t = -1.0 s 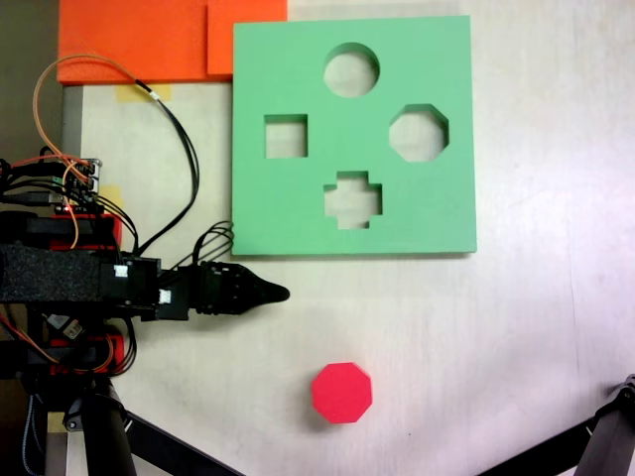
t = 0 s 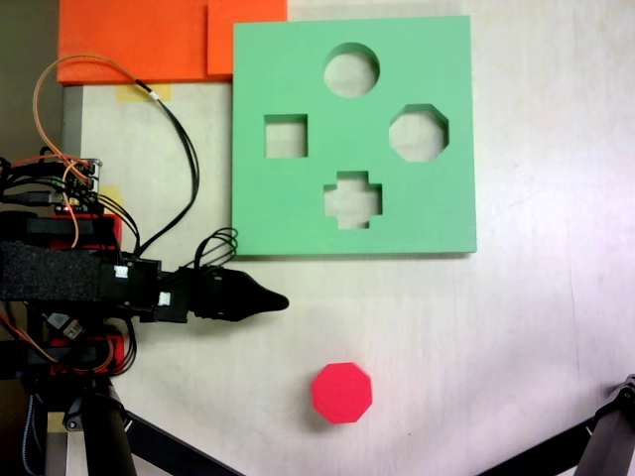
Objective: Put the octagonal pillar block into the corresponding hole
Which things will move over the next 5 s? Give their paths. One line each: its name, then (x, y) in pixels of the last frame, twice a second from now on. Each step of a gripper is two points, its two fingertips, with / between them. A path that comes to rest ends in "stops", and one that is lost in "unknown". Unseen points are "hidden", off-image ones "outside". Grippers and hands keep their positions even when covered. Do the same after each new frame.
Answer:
red octagonal block: (341, 393) (341, 393) (341, 393) (341, 393) (341, 393) (341, 393) (342, 393) (343, 393) (347, 367) (356, 304) (365, 241)
black robot gripper: (288, 300)/(288, 303) (267, 304)/(253, 340) (247, 307)/(218, 377) (251, 314)/(216, 405) (291, 329)/(262, 422) (331, 343)/(309, 439) (350, 353)/(331, 441) (354, 358)/(338, 434) (359, 336)/(342, 404) (367, 272)/(342, 340) (375, 208)/(341, 276)

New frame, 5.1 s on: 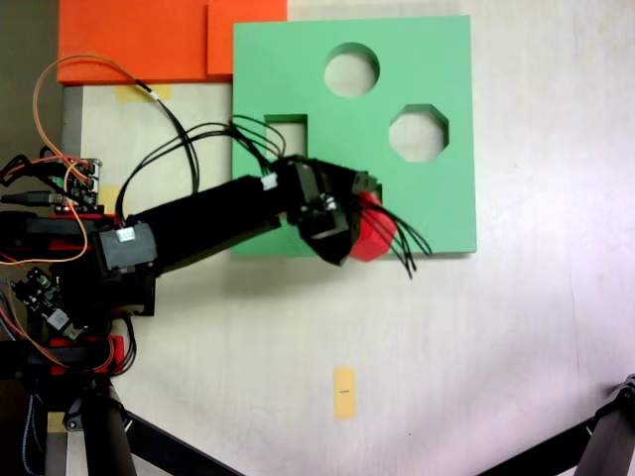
red octagonal block: (367, 228) (378, 186) (392, 154) (413, 138) (423, 127) stops
black robot gripper: (377, 195)/(341, 263) (392, 151)/(359, 217) (409, 119)/(379, 185) (429, 104)/(402, 173) (429, 91)/(412, 162) (423, 88)/(413, 160) (417, 88)/(411, 160) (410, 88)/(410, 161) (400, 85)/(400, 177) (383, 106)/(383, 204) (346, 225)/(346, 264)

